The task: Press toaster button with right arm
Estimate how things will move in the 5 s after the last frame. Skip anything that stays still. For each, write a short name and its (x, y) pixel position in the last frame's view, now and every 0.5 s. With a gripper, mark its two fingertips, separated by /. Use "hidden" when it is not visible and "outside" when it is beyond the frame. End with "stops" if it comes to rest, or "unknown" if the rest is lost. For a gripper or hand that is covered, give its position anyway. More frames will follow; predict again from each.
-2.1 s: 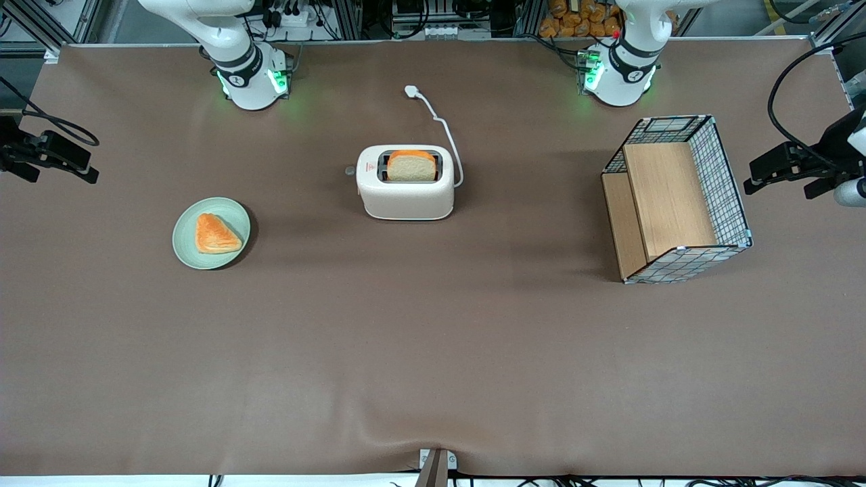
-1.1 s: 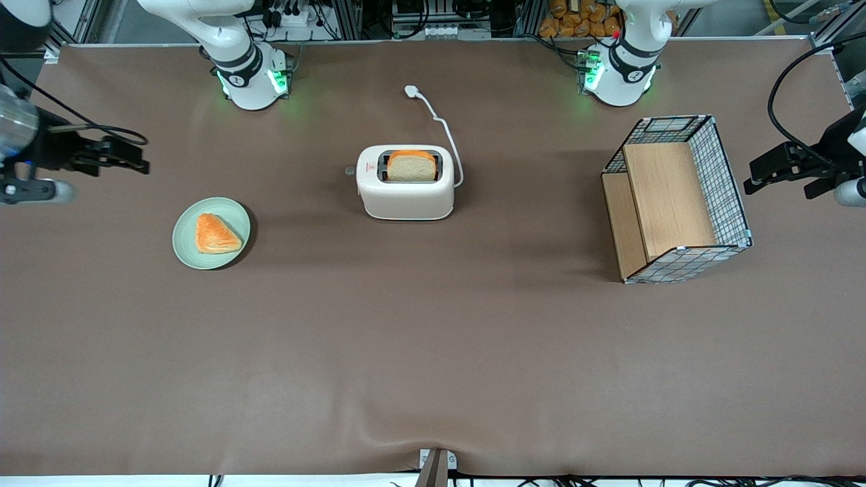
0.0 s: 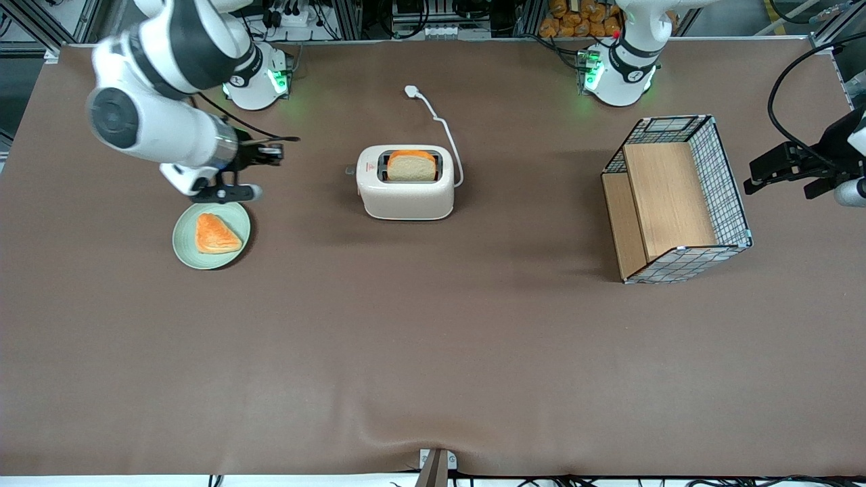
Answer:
gripper: (279, 161)/(279, 161) (330, 161)/(330, 161) (341, 163)/(341, 163) (341, 167)/(341, 167) (348, 171)/(349, 171) (350, 175)/(350, 175) (352, 179)/(352, 179) stops

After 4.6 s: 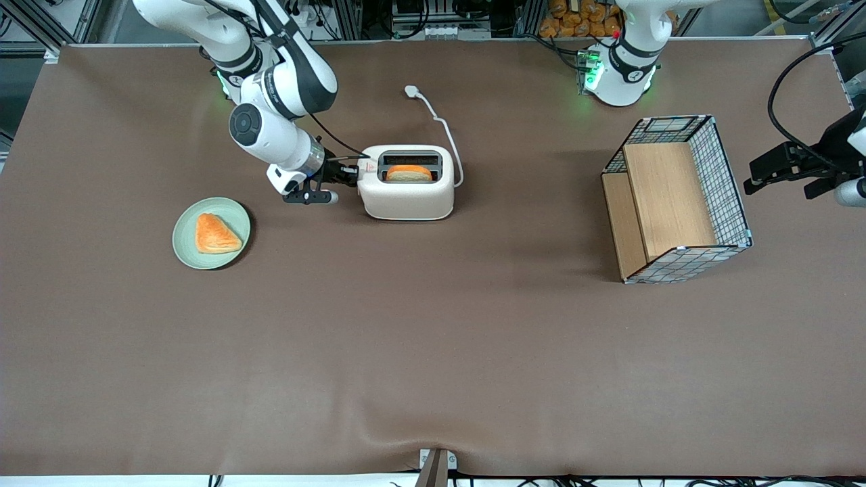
gripper: (353, 183)/(354, 183) (353, 183)/(354, 183) (355, 177)/(355, 177) (305, 164)/(314, 164) (233, 185)/(271, 185) (167, 209)/(211, 211) (120, 218)/(170, 221) (83, 204)/(135, 206) (68, 186)/(121, 189) (61, 188)/(114, 191) (37, 180)/(91, 184)

